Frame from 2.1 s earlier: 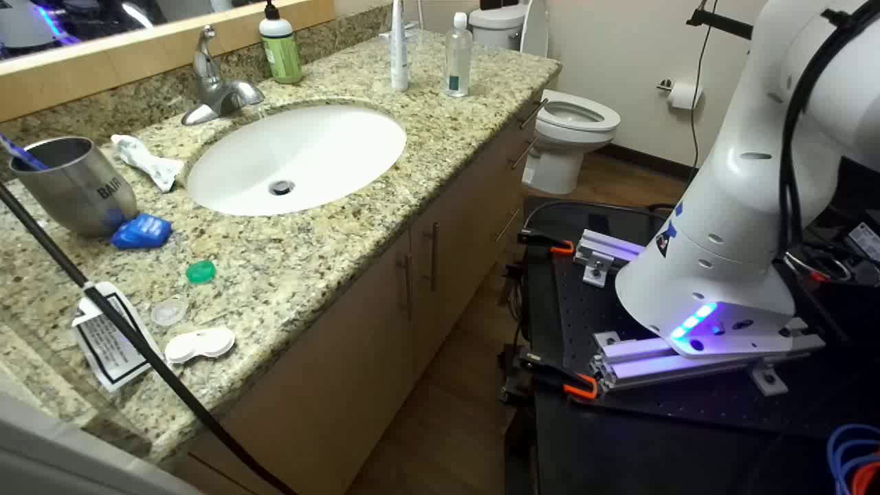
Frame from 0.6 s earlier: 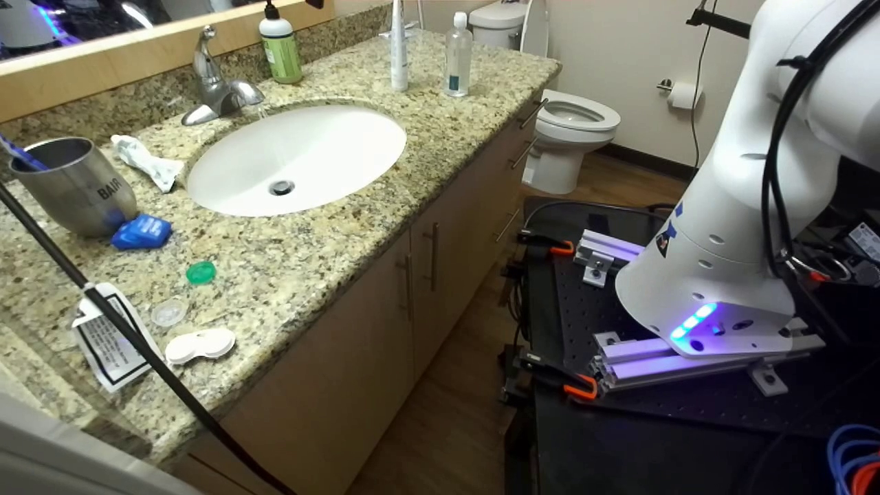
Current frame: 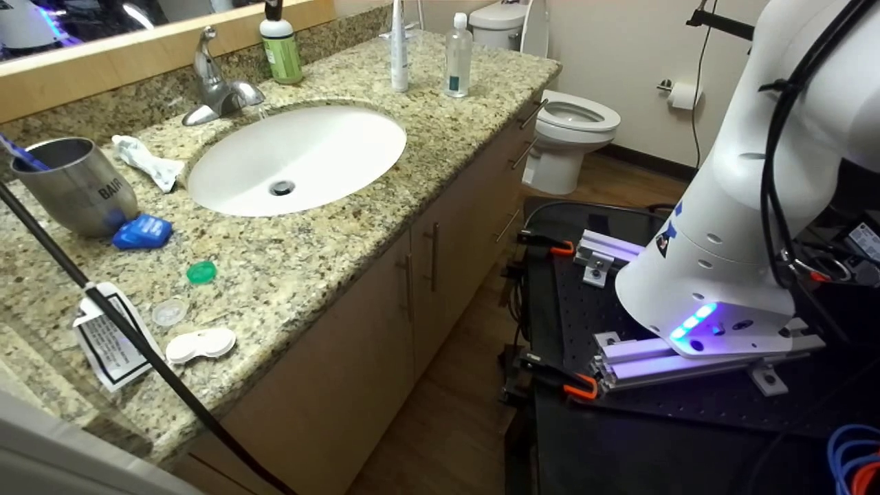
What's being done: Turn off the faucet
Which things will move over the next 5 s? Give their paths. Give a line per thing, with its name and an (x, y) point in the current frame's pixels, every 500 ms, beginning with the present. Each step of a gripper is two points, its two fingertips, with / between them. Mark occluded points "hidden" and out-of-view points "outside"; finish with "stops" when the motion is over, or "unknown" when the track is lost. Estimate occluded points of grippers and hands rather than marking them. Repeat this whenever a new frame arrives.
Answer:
gripper: outside/(273, 13) (278, 1)/(238, 18) outside outside outside (243, 13)/(192, 21) (246, 25)/(196, 33) (265, 52)/(218, 62) (227, 26)/(169, 22) (227, 12)/(169, 8) (251, 26)/(199, 28)

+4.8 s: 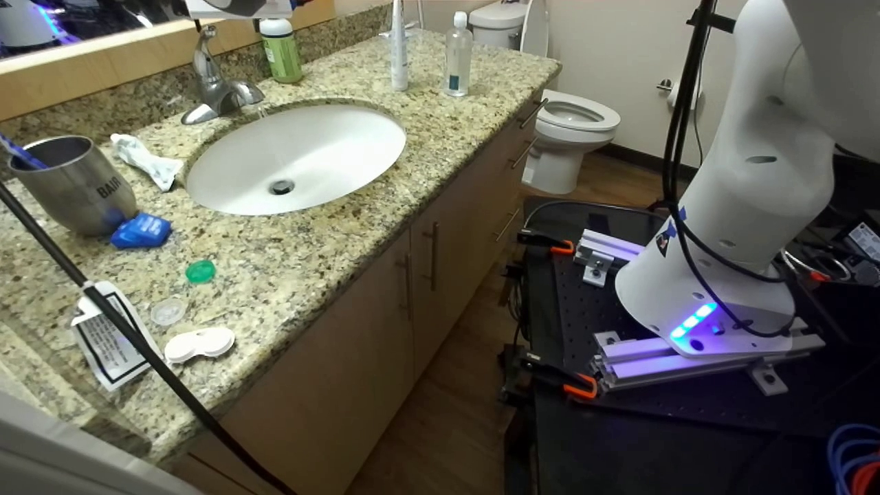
gripper: (252, 26)/(200, 28) (252, 28)/(199, 31) (274, 57)/(227, 64) (264, 62)/(212, 58) (241, 30)/(184, 17) (247, 33)/(191, 23) (257, 35)/(204, 27) (260, 38)/(207, 30) (280, 53)/(231, 45) (232, 11)/outside (236, 28)/(181, 15)

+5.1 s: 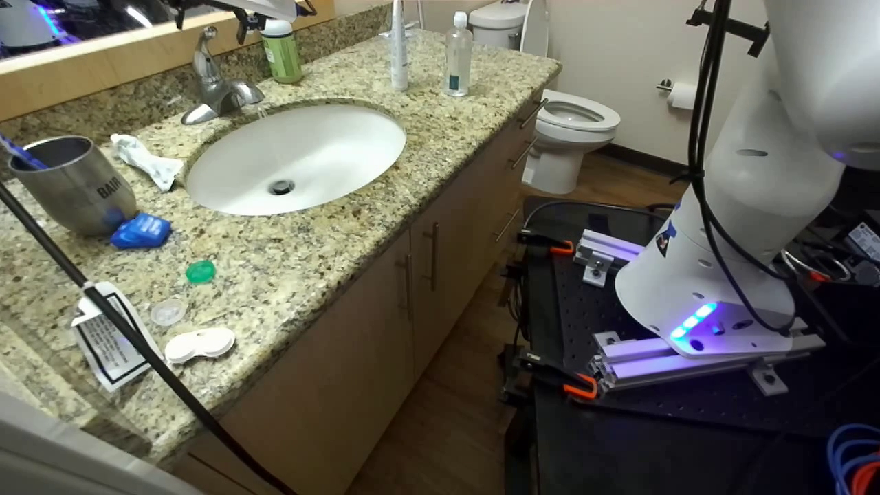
gripper: (238, 39)/(182, 27) (239, 35)/(184, 25) (243, 25)/(189, 17) (258, 38)/(208, 34) (251, 46)/(199, 41) (274, 85)/(224, 85) (283, 79)/(232, 77) (246, 51)/(187, 35) (261, 52)/(206, 41) stops

